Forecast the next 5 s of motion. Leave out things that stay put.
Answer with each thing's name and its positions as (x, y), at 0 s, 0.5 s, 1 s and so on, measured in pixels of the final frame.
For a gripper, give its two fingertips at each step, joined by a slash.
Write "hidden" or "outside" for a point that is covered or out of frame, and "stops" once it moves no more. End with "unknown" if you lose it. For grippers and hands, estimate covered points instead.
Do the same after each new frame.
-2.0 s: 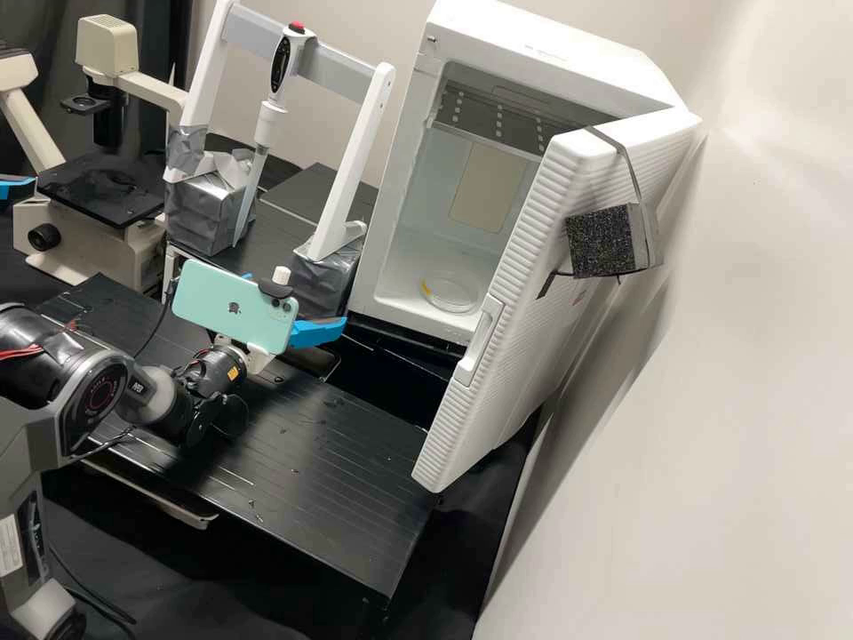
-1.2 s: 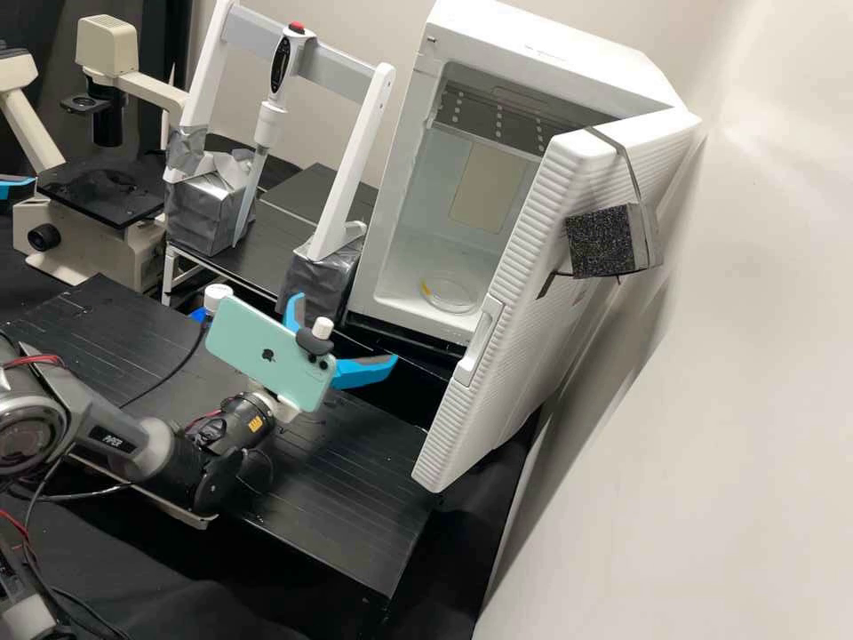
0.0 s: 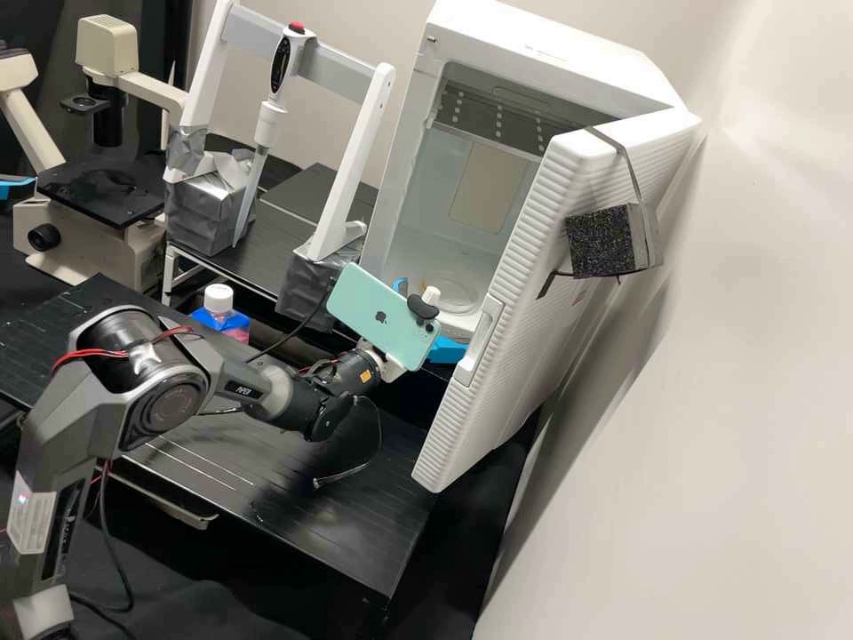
robot's right gripper: (488, 346)/(408, 283) (500, 337)/(423, 279) (503, 340)/(427, 281) (489, 314)/(408, 262) (494, 315)/(414, 265) (492, 313)/(412, 263) (477, 302)/(431, 274) (474, 301)/(428, 274) (473, 301)/(428, 273) (470, 304)/(424, 276) (488, 318)/(441, 286)

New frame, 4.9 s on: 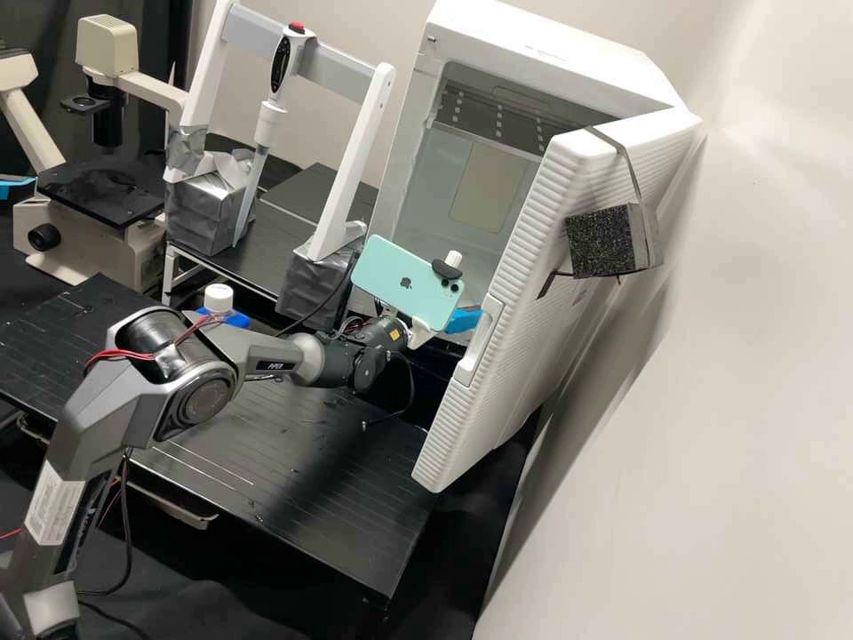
clear petri dish: (454, 295) (452, 307) (337, 269) (222, 231) (127, 191) (109, 172) (92, 177) (81, 180) (80, 181) (87, 180) hidden
robot's right gripper: (484, 311)/(437, 280) (485, 324)/(437, 287) (399, 321)/(344, 284) (232, 247)/(160, 234) (170, 195)/(96, 191) (153, 173)/(83, 172) (137, 174)/(67, 177) (128, 176)/(57, 182) (118, 180)/(45, 189) (115, 170)/(45, 178) (146, 174)/(82, 171)

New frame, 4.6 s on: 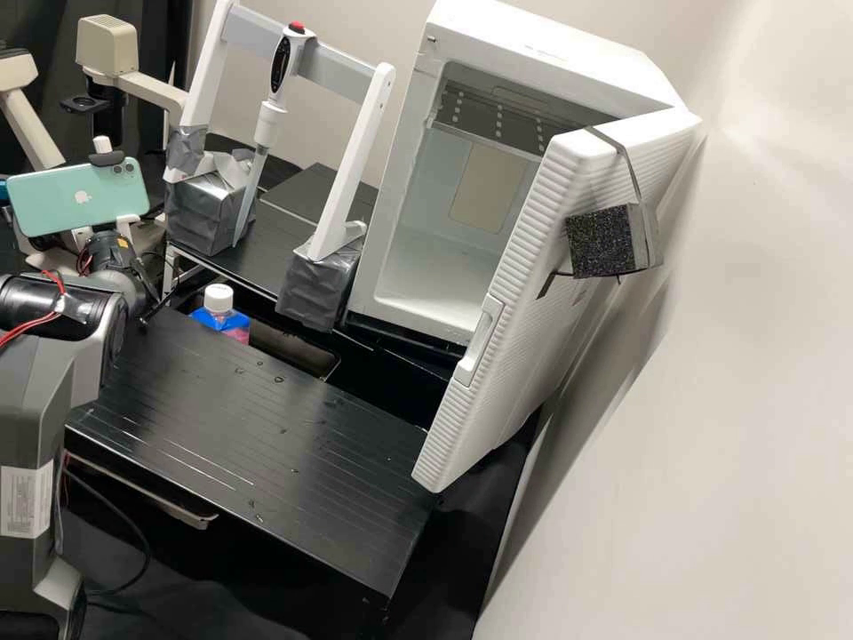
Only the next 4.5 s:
clear petri dish: (88, 180) hidden hidden hidden hidden hidden hidden hidden hidden (108, 175)
robot's right gripper: (120, 175)/(53, 182) (149, 174)/(86, 170) (147, 174)/(86, 170) (147, 172)/(86, 170) (148, 169)/(88, 167) (166, 173)/(63, 170) (166, 179)/(63, 176) (159, 181)/(51, 179) (176, 168)/(59, 167) (210, 179)/(81, 168)

